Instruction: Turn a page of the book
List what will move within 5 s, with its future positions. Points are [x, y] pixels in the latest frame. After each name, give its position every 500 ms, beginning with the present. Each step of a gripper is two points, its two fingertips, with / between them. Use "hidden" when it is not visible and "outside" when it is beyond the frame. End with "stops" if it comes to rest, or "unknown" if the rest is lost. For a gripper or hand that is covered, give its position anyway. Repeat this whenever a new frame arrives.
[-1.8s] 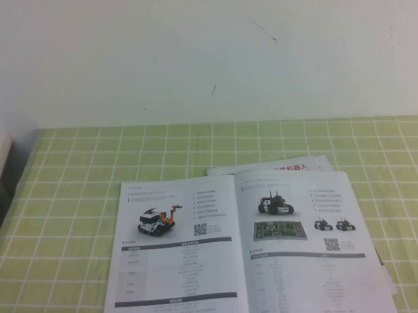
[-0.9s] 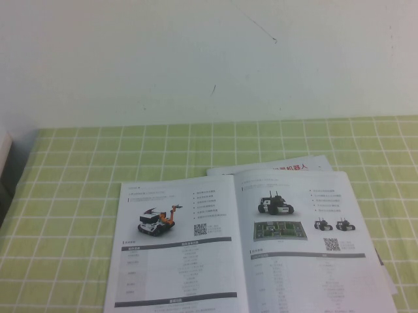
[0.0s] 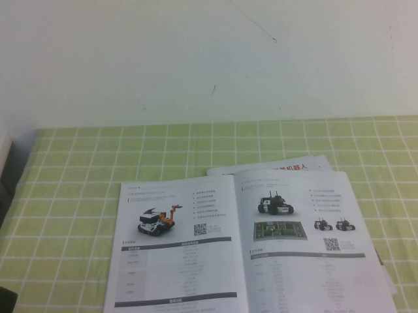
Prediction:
robot's left gripper: [4, 293]/[4, 293] [5, 294]/[5, 294] [19, 241]/[19, 241] [93, 200]/[93, 200] [192, 234]/[192, 234] [200, 276]/[200, 276] [199, 281]/[199, 281] stops
robot's right gripper: outside outside outside outside [389, 217]/[389, 217] outside outside [375, 262]/[400, 255] [364, 269]/[388, 264] [360, 273]/[384, 269] [351, 271]/[374, 267]

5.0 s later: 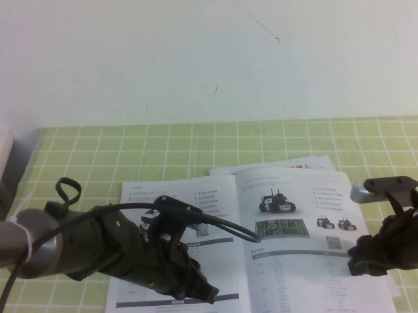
robot's right gripper: [351, 271]/[374, 267] [356, 271]/[372, 268] [354, 280]/[379, 273] [355, 277]/[377, 271] [350, 281]/[367, 277] [323, 267]/[331, 265] [324, 250]/[327, 249] [386, 294]/[387, 294] [371, 304]/[393, 298] outside outside/[402, 310]

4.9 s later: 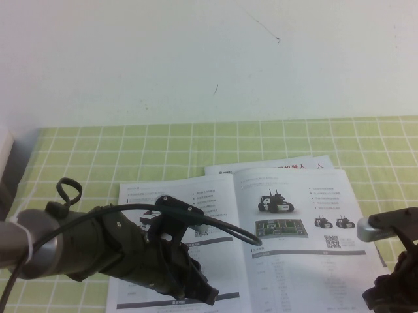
open book: [246, 245] [246, 245] [246, 242] [246, 240] [247, 240] [247, 240] [245, 240] [243, 239] [242, 239] stops
robot's right gripper: outside/[402, 310] outside outside [364, 311]/[376, 309] [359, 305]/[368, 303] [349, 299]/[376, 294] [349, 286]/[375, 280] [343, 269]/[367, 260] [343, 238]/[365, 228] [333, 238]/[358, 226] [329, 233]/[350, 227]

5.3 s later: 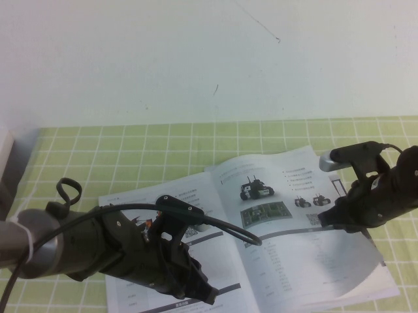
robot's left gripper: [200, 283]/[200, 283] [200, 283]/[200, 283] [200, 283]/[200, 283] [200, 283]/[200, 283] [200, 275]/[200, 275] [194, 230]/[194, 230] [197, 207]/[197, 207] [318, 241]/[318, 241] [319, 282]/[319, 282] [298, 285]/[298, 285] [283, 275]/[283, 275]
robot's right gripper: [333, 230]/[342, 227] [337, 228]/[340, 227] [338, 215]/[341, 214] [315, 212]/[317, 211] [280, 199]/[282, 198] [271, 199]/[272, 198] [254, 196]/[255, 195] [253, 194]/[254, 193] [259, 198]/[260, 197] [261, 198]/[262, 196] [266, 195]/[270, 191]

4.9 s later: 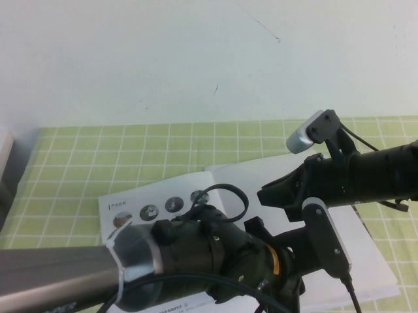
robot's left gripper: [287, 279]/[287, 279] [235, 264]/[235, 264] [213, 238]/[213, 238] [194, 195]/[194, 196] [183, 150]/[183, 150] [94, 128]/[94, 128] [25, 245]/[25, 245] [16, 253]/[16, 253] stops
robot's right gripper: [262, 196]/[266, 192] [312, 185]/[318, 181] [322, 209]/[327, 206] [340, 244]/[344, 242] [350, 206]/[350, 206] outside outside outside [415, 213]/[415, 213] outside outside

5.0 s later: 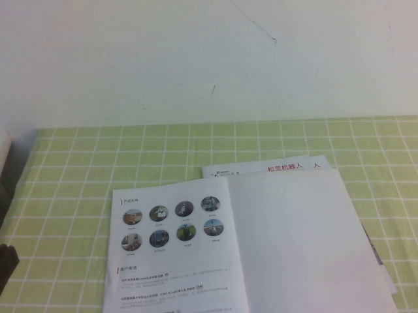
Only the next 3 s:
robot's left gripper: [16, 253]/[16, 253] [16, 253]/[16, 253] [16, 253]/[16, 253] [16, 253]/[16, 253] [32, 303]/[32, 303] outside outside

